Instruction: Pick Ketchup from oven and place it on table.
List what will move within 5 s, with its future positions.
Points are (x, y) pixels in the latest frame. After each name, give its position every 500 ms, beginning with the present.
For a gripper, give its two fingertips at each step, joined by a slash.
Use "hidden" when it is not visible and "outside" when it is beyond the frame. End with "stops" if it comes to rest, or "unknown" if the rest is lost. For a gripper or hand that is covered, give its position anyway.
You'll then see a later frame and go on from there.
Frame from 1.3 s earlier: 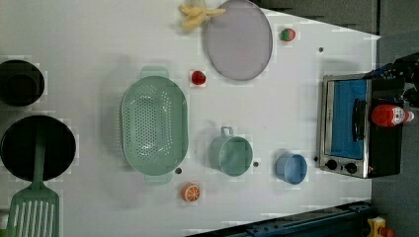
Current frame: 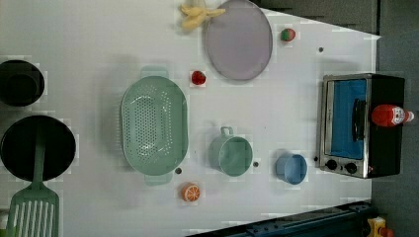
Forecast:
red ketchup bottle: (391, 116) (391, 116) (391, 116) (391, 113) (396, 111) (407, 110) hidden hidden (329, 88) (307, 100) (286, 112)
black robot gripper: outside outside (400, 96)/(399, 126) (383, 98)/(381, 127) (387, 99)/(387, 124) (402, 98)/(402, 122) outside outside (309, 100)/(334, 118) (290, 106)/(312, 125) (272, 112)/(289, 131)

